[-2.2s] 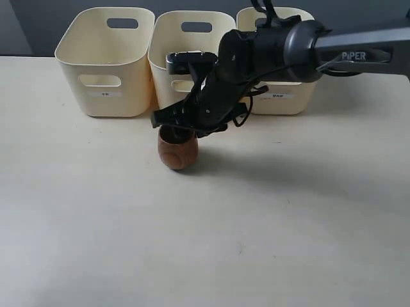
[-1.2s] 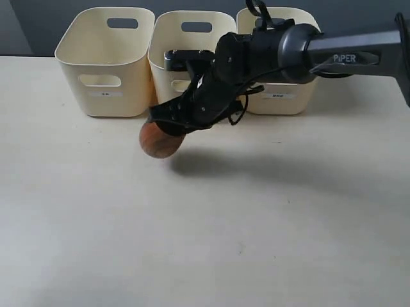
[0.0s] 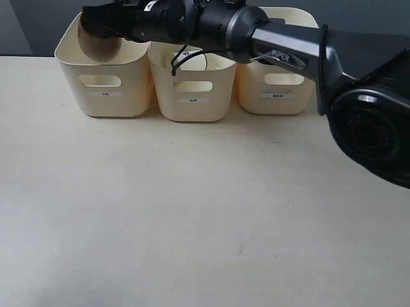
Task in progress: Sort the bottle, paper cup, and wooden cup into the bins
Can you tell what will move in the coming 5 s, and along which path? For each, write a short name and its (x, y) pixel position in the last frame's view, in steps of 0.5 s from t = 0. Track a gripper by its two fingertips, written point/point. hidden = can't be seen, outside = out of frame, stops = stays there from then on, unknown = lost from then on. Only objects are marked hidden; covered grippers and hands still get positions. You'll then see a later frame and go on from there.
brown wooden cup: (100, 40) (119, 56) (127, 54) (133, 52) stops
robot gripper: (97, 37)/(103, 35) (104, 49)/(121, 46) (108, 40)/(135, 38) (123, 41)/(158, 35) (146, 46)/(183, 35) (173, 45)/(206, 31) outside outside outside (385, 148)/(409, 133) (365, 199)/(395, 180)

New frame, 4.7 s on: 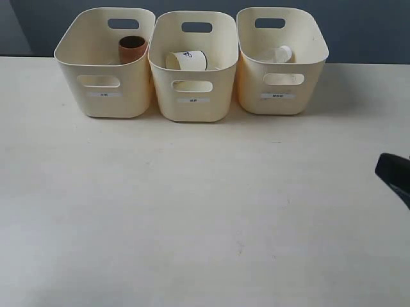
robot gripper: (379, 162)/(409, 148) (362, 211)/(392, 190) (371, 209)/(401, 190) (375, 206)/(404, 190) (369, 213)/(398, 194) (367, 216)/(395, 196) (372, 210)/(401, 195) outside outside outside outside

